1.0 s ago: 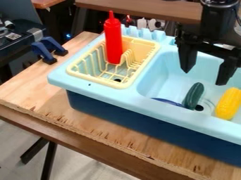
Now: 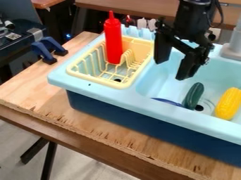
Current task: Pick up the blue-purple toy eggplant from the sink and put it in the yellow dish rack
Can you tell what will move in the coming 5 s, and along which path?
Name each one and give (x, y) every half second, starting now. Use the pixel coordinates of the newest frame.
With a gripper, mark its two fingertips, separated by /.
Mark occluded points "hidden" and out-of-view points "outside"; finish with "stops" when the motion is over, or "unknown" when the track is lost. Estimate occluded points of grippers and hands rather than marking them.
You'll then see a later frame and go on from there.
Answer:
blue-purple toy eggplant: (168, 105) (168, 105) (168, 105) (168, 105) hidden hidden (172, 103) (160, 79) (116, 42) (101, 36) (101, 52)
dark green toy cucumber: (193, 97) (193, 97) (193, 97) (193, 97) (193, 97) (196, 93) (200, 95) stops
black robot gripper: (160, 62)/(181, 79) (156, 74)/(174, 91) (153, 83)/(169, 99) (156, 90)/(171, 108) (156, 99)/(172, 116) (154, 104)/(168, 118) (151, 103)/(168, 114) (143, 83)/(163, 95) (102, 51)/(125, 55) (88, 46)/(111, 48) (88, 62)/(111, 64)

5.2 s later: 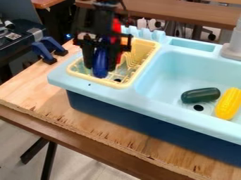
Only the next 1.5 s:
blue-purple toy eggplant: (101, 59) (105, 72) (106, 74) (106, 74)
black robot gripper: (88, 68)/(111, 71) (86, 72)/(112, 77) (113, 65)/(142, 74) (146, 55)/(178, 69)

